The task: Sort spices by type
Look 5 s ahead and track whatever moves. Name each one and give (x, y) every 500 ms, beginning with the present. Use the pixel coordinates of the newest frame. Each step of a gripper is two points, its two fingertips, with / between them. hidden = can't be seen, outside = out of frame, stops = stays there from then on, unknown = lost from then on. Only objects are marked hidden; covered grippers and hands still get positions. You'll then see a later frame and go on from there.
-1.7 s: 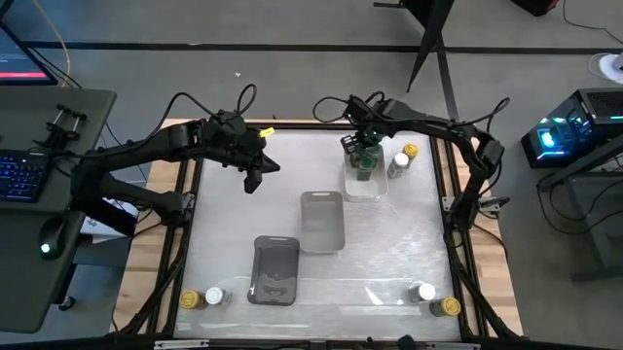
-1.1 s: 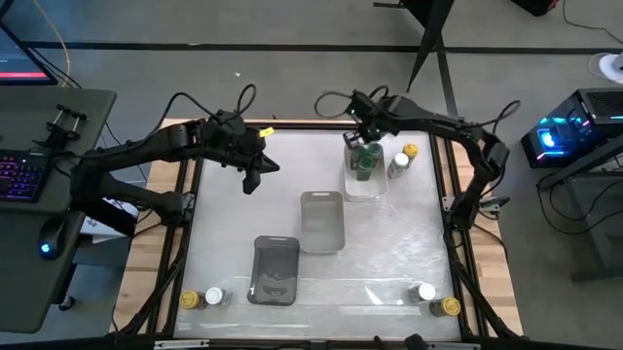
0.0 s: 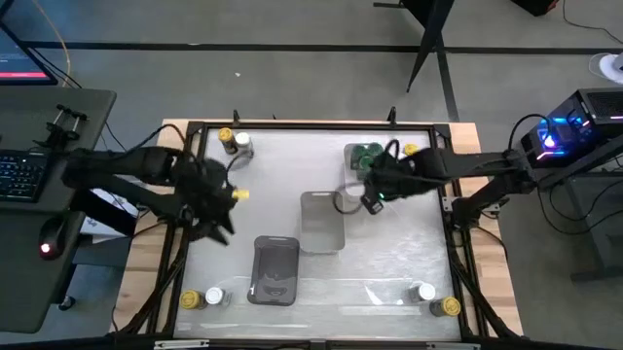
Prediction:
robot's left gripper: (233, 235)/(228, 245) (204, 289)/(202, 308) (219, 282)/(215, 301) (219, 285)/(212, 304) (217, 286)/(210, 305) (219, 288)/(212, 306) (223, 289)/(217, 307) (223, 288)/(217, 306) (223, 288)/(219, 300) (264, 236)/(262, 249) (271, 239)/(269, 251)
robot's right gripper: (380, 186)/(380, 186) (393, 195)/(393, 195) (390, 198)/(390, 198) (390, 194)/(390, 194) (390, 194)/(390, 194) (390, 194)/(390, 194) (390, 193)/(390, 193) (390, 193)/(390, 193) (390, 193)/(390, 193) (389, 191)/(389, 191) (389, 187)/(389, 187)

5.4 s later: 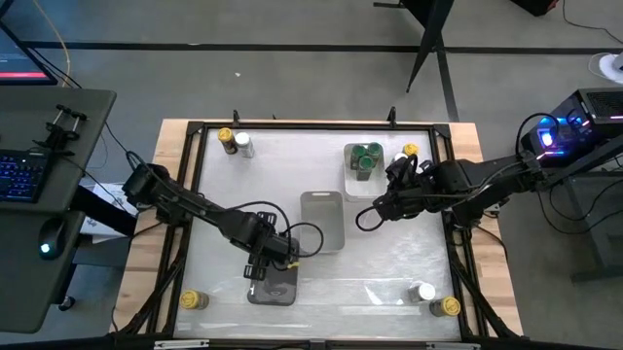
robot's left gripper: (268, 243)/(266, 255) (267, 242)/(265, 256) (266, 240)/(264, 255) (261, 228)/(261, 244) (265, 229)/(268, 244) (266, 221)/(268, 236) (266, 221)/(268, 236) (265, 221)/(267, 236) (265, 221)/(268, 236) (268, 219)/(270, 234) (277, 223)/(278, 239)
robot's right gripper: (389, 186)/(389, 186) (389, 186)/(389, 186) (389, 186)/(389, 186) (390, 201)/(390, 201) (413, 268)/(423, 259) (421, 295)/(440, 283) (432, 297)/(434, 296) (432, 292)/(432, 292) (421, 295)/(421, 295) (375, 289)/(375, 289) (334, 277)/(334, 277)

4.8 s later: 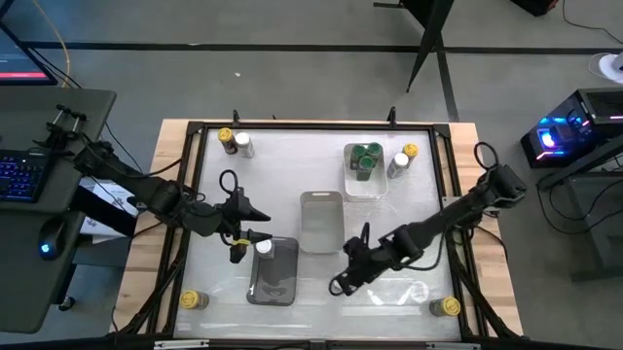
robot's left gripper: (272, 220)/(273, 236) (287, 242)/(285, 259) (316, 264)/(309, 280) (323, 265)/(319, 281) (329, 264)/(326, 281) (332, 263)/(329, 281) (328, 268)/(325, 285) (329, 268)/(326, 285) (327, 273)/(325, 290) (326, 268)/(324, 280) (284, 251)/(282, 263)
robot's right gripper: (344, 281)/(344, 281) (326, 267)/(326, 267) (357, 239)/(357, 239) (371, 237)/(371, 237) stops

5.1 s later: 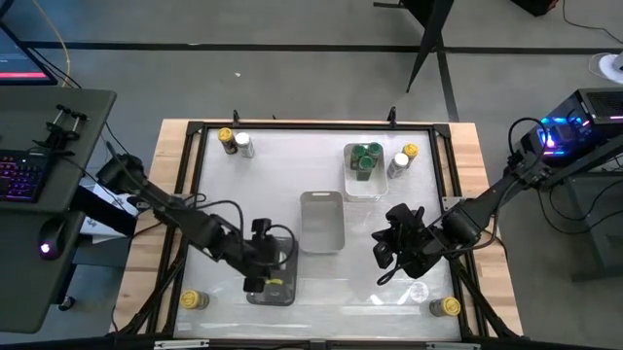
robot's left gripper: (281, 252)/(280, 265) (288, 246)/(287, 258) (289, 239)/(286, 256) (289, 237)/(286, 254) (265, 184)/(271, 200) (234, 136)/(248, 140) (239, 135)/(253, 138) (236, 129)/(250, 131) (240, 128)/(246, 129) (237, 133)/(237, 133) (245, 143)/(245, 143)

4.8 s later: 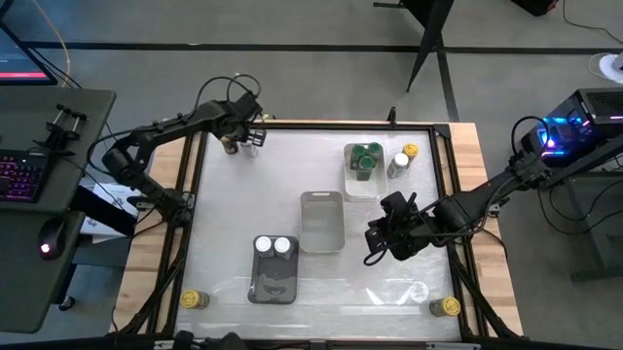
white-capped spice bottle: (247, 146) hidden hidden (248, 161) (248, 161) (248, 161) (248, 161) hidden hidden hidden (275, 164)
robot's left gripper: (242, 137)/(242, 137) (241, 160)/(241, 160) (244, 159)/(244, 159) (237, 129)/(239, 142) (251, 136)/(251, 156) (248, 142)/(246, 160) (251, 146)/(247, 164) (250, 151)/(246, 168) (251, 154)/(248, 168) (245, 157)/(244, 165) (262, 132)/(265, 142)
robot's right gripper: (369, 224)/(369, 224) (369, 223)/(369, 223) (368, 220)/(368, 220) (367, 229)/(367, 229) (369, 236)/(369, 236) (366, 233)/(366, 233) (365, 232)/(365, 232) (365, 231)/(365, 231) (364, 230)/(364, 230) (364, 230)/(364, 230) (380, 211)/(380, 211)

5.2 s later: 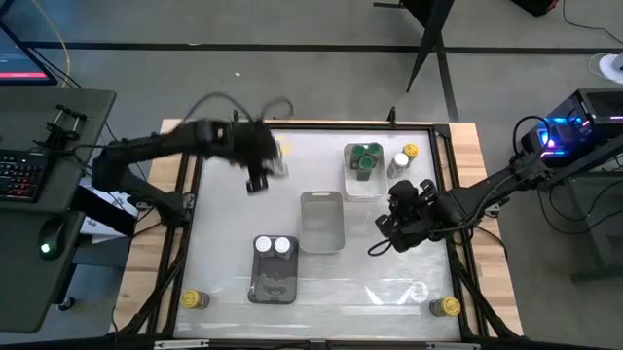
white-capped spice bottle: (275, 164) hidden hidden hidden hidden hidden hidden hidden (265, 260) stops
robot's left gripper: (271, 160)/(272, 171) (278, 241)/(275, 254) (272, 261)/(268, 272) (266, 254)/(264, 266) (266, 250)/(264, 267) (262, 246)/(260, 264) (246, 225)/(250, 243) (231, 240)/(232, 241) (238, 245)/(238, 245) (243, 245)/(243, 245) (254, 245)/(254, 245)
robot's right gripper: (388, 199)/(388, 199) (362, 202)/(362, 202) (351, 211)/(351, 211) (352, 213)/(352, 213) (352, 217)/(352, 217) (350, 223)/(350, 223) (322, 228)/(322, 228) (299, 256)/(299, 256) (293, 250)/(293, 250) (292, 241)/(292, 241) (292, 238)/(292, 238)

